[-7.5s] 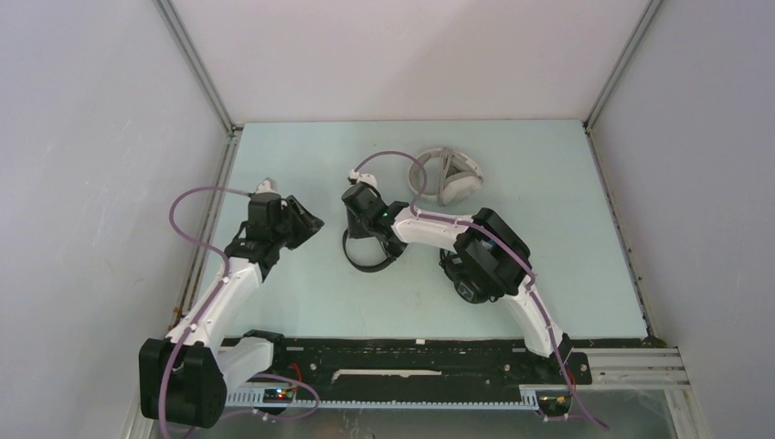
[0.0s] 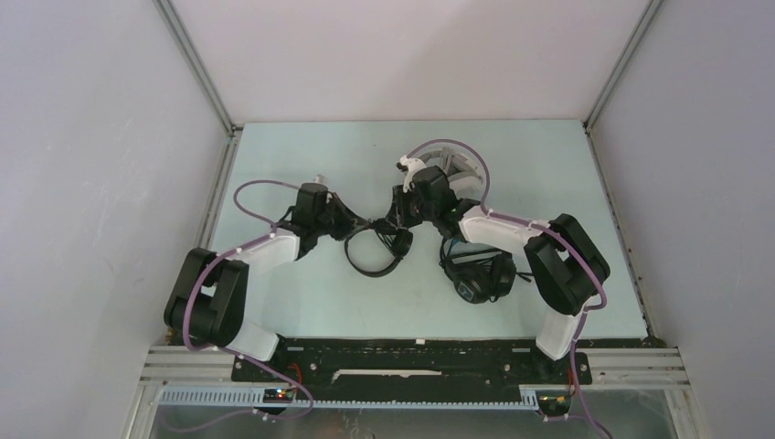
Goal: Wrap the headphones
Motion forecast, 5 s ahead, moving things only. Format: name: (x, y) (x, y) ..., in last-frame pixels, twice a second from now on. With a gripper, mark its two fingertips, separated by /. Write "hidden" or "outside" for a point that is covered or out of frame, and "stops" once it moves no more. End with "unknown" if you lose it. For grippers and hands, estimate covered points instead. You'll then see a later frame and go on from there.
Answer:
robot's right gripper: (388, 217)/(393, 216) (395, 217)/(400, 216) (398, 222)/(403, 221) (399, 224)/(404, 223) (400, 224)/(405, 223) (401, 224)/(406, 223) (402, 223)/(407, 222) (404, 221)/(409, 220) stops

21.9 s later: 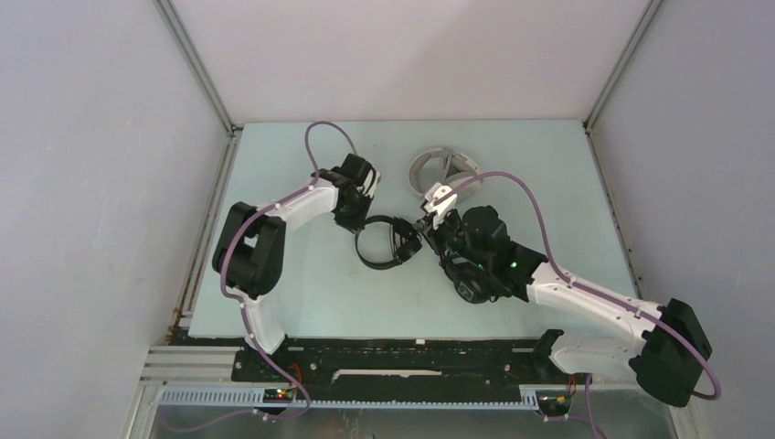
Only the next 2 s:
robot's left gripper: (356, 232)/(357, 233) (352, 233)/(359, 235) (349, 187)/(380, 196) (315, 197)/(347, 208) (308, 200)/(340, 211)
robot's right gripper: (415, 224)/(416, 222) (419, 225)/(422, 222) (424, 237)/(455, 216) (465, 235)/(497, 224) (469, 239)/(503, 232)

